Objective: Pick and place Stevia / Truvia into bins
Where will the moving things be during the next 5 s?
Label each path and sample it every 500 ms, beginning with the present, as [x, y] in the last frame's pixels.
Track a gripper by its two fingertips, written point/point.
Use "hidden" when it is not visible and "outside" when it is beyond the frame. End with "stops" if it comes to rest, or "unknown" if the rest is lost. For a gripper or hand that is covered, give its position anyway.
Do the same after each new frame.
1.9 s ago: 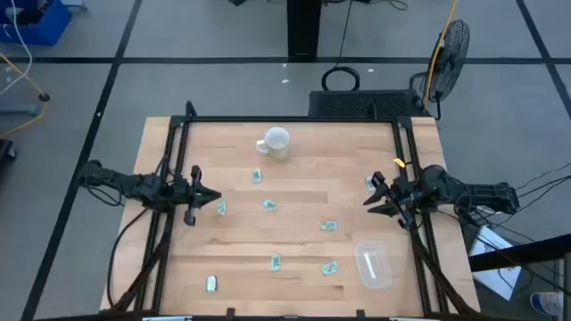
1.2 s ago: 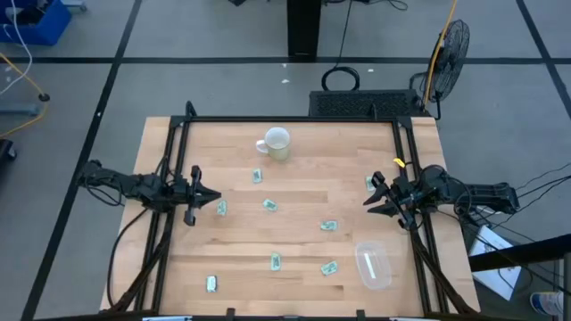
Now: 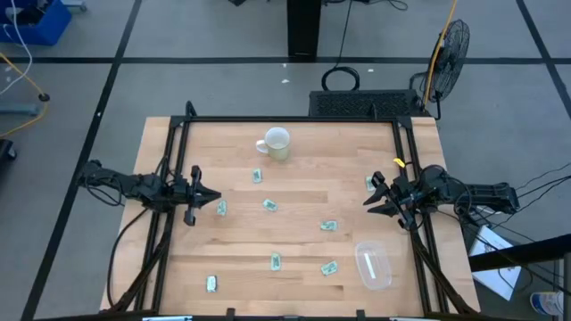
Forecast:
robot's left gripper: [221, 195]/[221, 197] [221, 195]/[221, 197] [221, 195]/[221, 197] [221, 195]/[221, 197] [221, 193]/[221, 195] [221, 185]/[221, 187] [220, 182]/[221, 183] [220, 181]/[220, 183] [213, 164]/[213, 165] [222, 152]/[223, 153] [228, 151]/[229, 152]
robot's right gripper: [367, 211]/[363, 205] [367, 211]/[363, 205] [367, 211]/[363, 205] [367, 211]/[363, 205] [367, 211]/[363, 205] [364, 204]/[361, 198] [363, 163]/[366, 158] [366, 160]/[367, 155] [358, 173]/[361, 168] [363, 179]/[368, 176] [368, 179]/[373, 176]

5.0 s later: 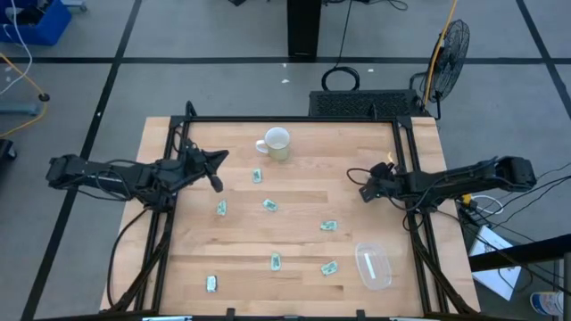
green sweetener packet: hidden hidden [336, 219] hidden hidden hidden hidden hidden hidden [370, 251] [371, 251]
robot's left gripper: [228, 151]/[229, 152] [230, 153]/[231, 154] [230, 153]/[231, 154] [229, 154]/[230, 156] [229, 157]/[230, 158] [230, 158]/[231, 160] [230, 158]/[231, 160] [231, 159]/[232, 161] [242, 172]/[242, 174] [246, 161]/[250, 167] [254, 168]/[258, 174]
robot's right gripper: [368, 179]/[373, 176] [364, 176]/[365, 176] [334, 205]/[334, 205] [345, 260]/[345, 260] [366, 257]/[366, 257] [370, 248]/[370, 246] [369, 250]/[370, 244] [357, 254]/[358, 248] [339, 233]/[338, 225] [335, 215]/[337, 206] [334, 205]/[337, 196]

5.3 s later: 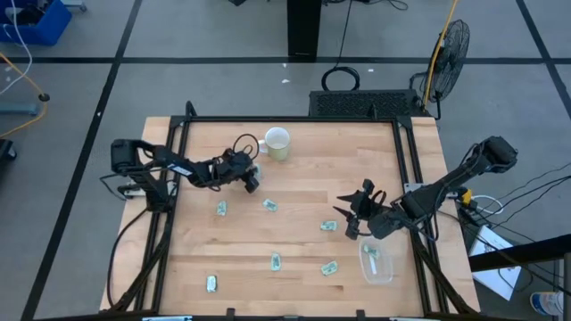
green sweetener packet: [257, 173] [268, 180] [293, 185] [314, 190] [323, 194] [324, 195] [326, 196] hidden hidden hidden [367, 264]
robot's left gripper: [250, 166]/[255, 171] [269, 177]/[269, 177] [296, 184]/[296, 184] [313, 185]/[313, 185] [329, 191]/[329, 194] [326, 193]/[326, 195] [324, 187]/[326, 196] [289, 156]/[293, 169] [230, 163]/[234, 174] [221, 170]/[227, 179] [228, 170]/[233, 180]
robot's right gripper: [334, 206]/[337, 198] [332, 203]/[336, 196] [326, 197]/[328, 191] [321, 198]/[323, 192] [321, 199]/[323, 193] [322, 197]/[323, 196] [323, 197]/[323, 197] [333, 196]/[333, 196] [348, 244]/[348, 244] [378, 265]/[379, 265] [372, 265]/[374, 262]

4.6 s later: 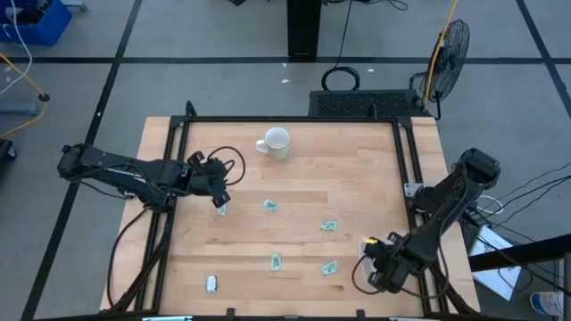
green sweetener packet: [328, 226] [328, 226] [328, 226] [328, 226] [329, 226] [330, 226] [324, 230] hidden hidden [374, 267] [374, 267]
robot's left gripper: [221, 171]/[227, 180] [229, 171]/[234, 180] [237, 175]/[242, 184] stops
robot's right gripper: [376, 266]/[376, 266] [372, 266]/[374, 261] [348, 247]/[348, 242] [327, 225]/[327, 220] [330, 229]/[330, 224] [330, 231]/[330, 227] [324, 228]/[324, 228] [342, 269]/[342, 269] [375, 275]/[375, 275] [379, 270]/[379, 270] [375, 269]/[377, 266]

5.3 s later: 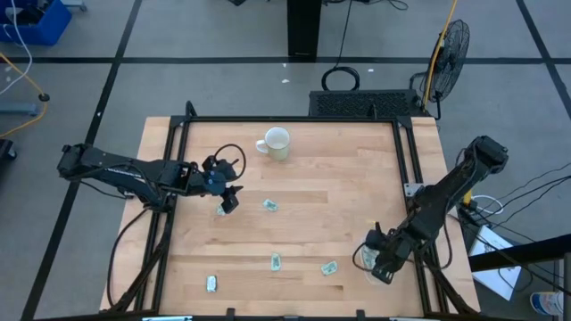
robot's left gripper: [238, 177]/[243, 186] [236, 178]/[240, 187] [222, 182]/[229, 190] [236, 188]/[241, 197] stops
robot's right gripper: [378, 270]/[379, 267] [344, 232]/[344, 229] [322, 217]/[323, 209] [314, 200]/[316, 190] [285, 206]/[285, 197] [272, 215]/[271, 206] [272, 210]/[272, 203] [274, 210]/[274, 203] [279, 202]/[279, 201] [320, 211]/[320, 211] [349, 240]/[349, 240]

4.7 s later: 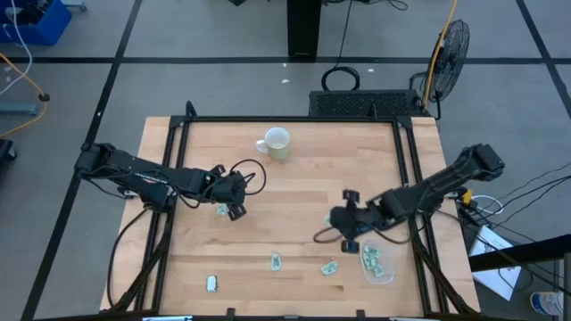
green sweetener packet: [332, 220] hidden [374, 260] hidden hidden hidden hidden [378, 261] stops
robot's left gripper: [238, 187]/[242, 196] [242, 187]/[246, 196] [243, 187]/[247, 196] [243, 186]/[247, 196] [241, 191]/[246, 200] [214, 194]/[221, 201] [208, 198]/[216, 204] [211, 197]/[219, 203] [223, 200]/[229, 207] stops
robot's right gripper: [333, 224]/[333, 224] [358, 251]/[358, 251] [380, 255]/[380, 255] [378, 255]/[379, 251] [369, 258]/[370, 253] [348, 240]/[348, 234] [348, 239]/[348, 234] [346, 235]/[346, 230] [341, 224]/[342, 219] stops

